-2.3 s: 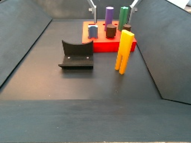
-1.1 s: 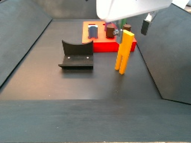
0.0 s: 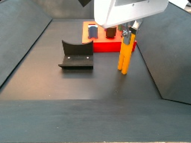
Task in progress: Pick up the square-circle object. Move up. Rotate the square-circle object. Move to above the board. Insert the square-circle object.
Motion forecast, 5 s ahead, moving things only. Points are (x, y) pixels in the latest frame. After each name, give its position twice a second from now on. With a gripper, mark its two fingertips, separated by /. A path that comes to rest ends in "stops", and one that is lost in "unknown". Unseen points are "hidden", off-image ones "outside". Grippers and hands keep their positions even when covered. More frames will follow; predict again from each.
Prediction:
yellow two-pronged square-circle object: (127, 51) (127, 44) (127, 36) (127, 29) (125, 24) (124, 20) (123, 16) (123, 24) (120, 37) (120, 39) (120, 40)
gripper: (124, 44)/(134, 40) (125, 44)/(134, 41) (125, 39)/(134, 36) (124, 17)/(135, 14) outside outside outside (119, 9)/(131, 9) (116, 27)/(127, 27) (115, 30)/(126, 30) (115, 30)/(126, 30)

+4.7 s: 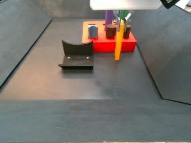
yellow two-pronged square-circle object: (119, 40) (121, 39) (119, 39) (120, 39) (120, 39) (120, 39) (120, 39) (120, 39) (120, 39) (120, 40) (121, 29)
gripper: (116, 30)/(126, 30) (111, 31)/(130, 30) (110, 19)/(136, 19) (111, 13)/(138, 15) (112, 11)/(138, 16) (115, 10)/(135, 18) (118, 10)/(132, 18) (121, 10)/(128, 19) (121, 21)/(126, 31) (120, 33)/(122, 38) (120, 18)/(122, 22)

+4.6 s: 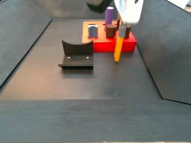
yellow two-pronged square-circle object: (120, 40) (121, 26) (122, 12) (119, 2) (113, 1) hidden hidden hidden (114, 2) (117, 5) (118, 10)
gripper: (119, 32)/(121, 37) (121, 13)/(123, 18) outside outside outside outside outside outside outside outside (115, 2)/(123, 2)

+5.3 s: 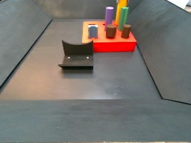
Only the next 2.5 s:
yellow two-pronged square-circle object: (121, 11) (121, 11) (119, 11) (123, 13) (123, 15) (122, 17)
gripper: (118, 2)/(125, 2) (119, 1)/(126, 1) (116, 1)/(123, 1) (120, 4)/(127, 4) (120, 9)/(127, 9) (118, 12)/(125, 12)

